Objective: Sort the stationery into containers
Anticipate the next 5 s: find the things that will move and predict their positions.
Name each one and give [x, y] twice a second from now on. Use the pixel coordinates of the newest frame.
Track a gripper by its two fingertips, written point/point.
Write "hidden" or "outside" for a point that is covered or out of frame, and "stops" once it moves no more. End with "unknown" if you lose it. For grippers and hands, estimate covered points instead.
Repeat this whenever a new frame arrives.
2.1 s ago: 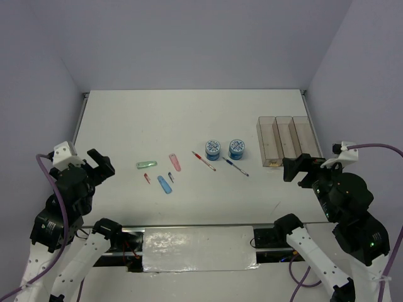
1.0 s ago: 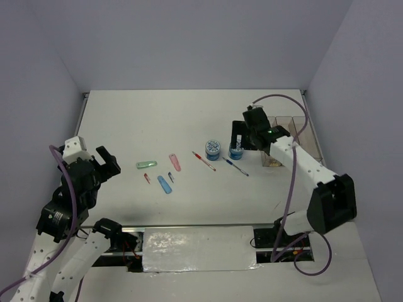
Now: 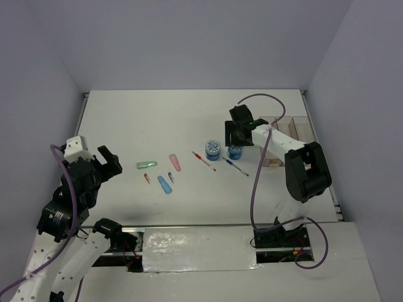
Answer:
blue round jar: [236, 150] [238, 145] hidden hidden hidden hidden hidden hidden hidden hidden [302, 125]
robot's right gripper: [229, 144]/[243, 144] [241, 123]/[256, 125] [290, 100]/[304, 108] [294, 109]/[307, 116] [306, 110]/[319, 118] [301, 115]/[313, 123] [303, 111]/[315, 119] [299, 113]/[311, 120] [297, 111]/[313, 121] [284, 99]/[301, 110] [210, 122]/[231, 122]

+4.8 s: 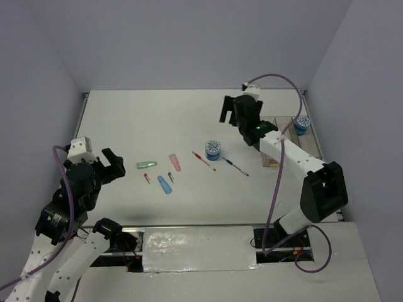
blue round jar: [213, 150] [213, 150] [213, 150] [215, 147] [228, 132] hidden hidden hidden [306, 139] stops
robot's right gripper: [225, 112]/[246, 115] [205, 137]/[224, 135] [203, 145]/[222, 142] [205, 146]/[219, 144] [208, 136]/[222, 135] [283, 115]/[297, 121] [311, 128]/[322, 137] [307, 127]/[319, 135] [306, 129]/[318, 137] [303, 123]/[319, 135] [230, 121]/[250, 119]

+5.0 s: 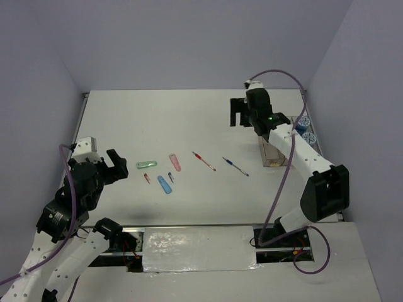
blue pen: [236, 167] [236, 167] [235, 168] [231, 162] [223, 159] [232, 169] [236, 171] [236, 172] [235, 173] [228, 178] [209, 189]
blue pen cap: [171, 177] [171, 177] [171, 177] [171, 177] [171, 177] [171, 177] [171, 177] [171, 177] [172, 177] [173, 177] [178, 169]
robot's left gripper: [101, 164]/[124, 159] [101, 163]/[125, 158] [103, 163]/[127, 158] [104, 163]/[128, 159] [133, 161]/[154, 155] [162, 167]/[174, 163] [164, 171]/[175, 167] [166, 176]/[175, 172] [171, 175]/[173, 174] [168, 180]/[170, 179] [180, 161]/[182, 160]
robot's right gripper: [234, 119]/[254, 117] [228, 163]/[243, 156] [231, 171]/[238, 167] [234, 169]/[234, 169] [221, 160]/[221, 160] [233, 171]/[233, 171] [236, 173]/[236, 173] [236, 174]/[236, 174] [235, 174]/[235, 174] [230, 178]/[230, 178] [204, 193]/[204, 193]

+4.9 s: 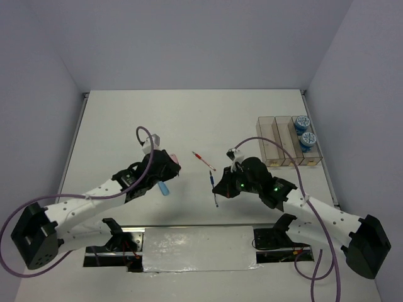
blue pen: [213, 189] [196, 189] [185, 187] [184, 185] [183, 186] [184, 187] [184, 186] [184, 185] [185, 182] [186, 176] [187, 169]
blue pen cap: [178, 171] [181, 165] [183, 161] [183, 161] [181, 161] [180, 160] [180, 160] [181, 161] [182, 162] [183, 159] [181, 152]
robot's left gripper: [176, 167]/[179, 166] [180, 156]/[182, 156] [181, 158]/[183, 158] [182, 158]/[184, 158] [178, 158]/[180, 158] [178, 157]/[180, 157] [179, 157]/[181, 157] [180, 159]/[182, 158] [180, 160]/[182, 160] [182, 158]/[183, 158] [181, 152]/[183, 152]
robot's right gripper: [213, 190]/[213, 190] [187, 198]/[187, 198] [185, 188]/[185, 188] [184, 184]/[184, 184] [182, 188]/[182, 188] [183, 187]/[183, 187] [184, 188]/[184, 188] [184, 186]/[184, 186] [186, 182]/[186, 182] [186, 177]/[186, 177] [188, 169]/[188, 169]

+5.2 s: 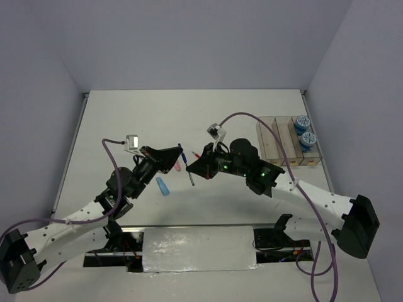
blue pen: [187, 167] [186, 164] [230, 131] [274, 121] [291, 131] [287, 143] stops
blue pen cap: [181, 150] [180, 149] [230, 116] hidden hidden [288, 134] stops
red pen: [204, 161] [204, 161] [204, 161] [204, 161] [204, 161] [204, 161] [204, 161] [204, 161] [203, 162] [205, 168] [207, 176]
robot's left gripper: [181, 150]/[182, 150] [178, 147]/[181, 147] [143, 132]/[164, 126] [117, 168]/[142, 167] [123, 166]/[148, 168] [124, 166]/[148, 168] [115, 168]/[140, 166] [116, 167]/[142, 166] [116, 167]/[141, 166] [122, 175]/[143, 164] [134, 178]/[152, 168]
robot's right gripper: [187, 166]/[187, 166] [187, 164]/[187, 164] [208, 145]/[208, 145] [283, 120]/[283, 120] [293, 132]/[293, 132] [281, 136]/[298, 136] [197, 140]/[211, 131] [199, 165]/[208, 157] [203, 162]/[203, 162] [199, 165]/[199, 165] [207, 176]/[207, 176]

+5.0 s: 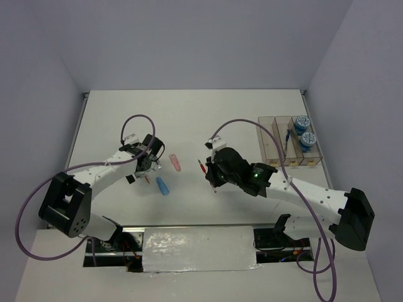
red pen: [207, 176] [205, 179] [203, 182] [192, 189] [174, 193] [162, 191] [159, 190] [160, 188] stops
red pen cap: [147, 179] [146, 179] [144, 179] [147, 175] [151, 167] [151, 163] stops
robot's left gripper: [134, 178]/[152, 168] [138, 183]/[153, 174] [140, 180]/[145, 176] [145, 178]/[145, 178] [150, 159]/[150, 159] stops
robot's right gripper: [207, 176]/[207, 176] [207, 180]/[207, 180] [205, 182]/[205, 182] [195, 186]/[195, 186] [173, 199]/[173, 199] [162, 189]/[162, 189] [159, 191]/[159, 191] [159, 188]/[159, 188] [161, 185]/[161, 185] stops

